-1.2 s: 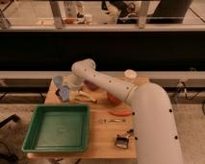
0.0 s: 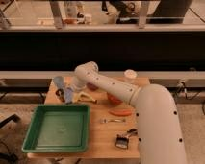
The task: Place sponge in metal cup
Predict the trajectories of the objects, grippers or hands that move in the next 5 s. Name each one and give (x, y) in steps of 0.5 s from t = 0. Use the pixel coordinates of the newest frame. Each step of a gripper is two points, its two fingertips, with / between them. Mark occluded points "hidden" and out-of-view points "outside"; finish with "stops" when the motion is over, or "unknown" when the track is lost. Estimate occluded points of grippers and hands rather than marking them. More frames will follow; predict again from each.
blue sponge: (68, 95) (70, 95) (66, 94) (64, 93) (61, 93) (59, 91) (58, 90) (57, 89) (57, 89) (58, 90) (58, 90)
robot's right gripper: (72, 99)/(67, 87) (73, 99)/(68, 87) (68, 93)/(67, 90) (65, 90)/(65, 89) (61, 90)/(61, 89) (62, 89)/(61, 88) (60, 87)/(60, 86) (57, 85)/(57, 84) (58, 87)/(56, 85) (59, 88)/(57, 84) (61, 90)/(56, 83)

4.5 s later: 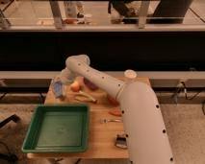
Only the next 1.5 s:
robot's right gripper: (59, 88)/(57, 84) (61, 90)/(56, 83) (65, 95)/(55, 79) (66, 94)/(55, 79)

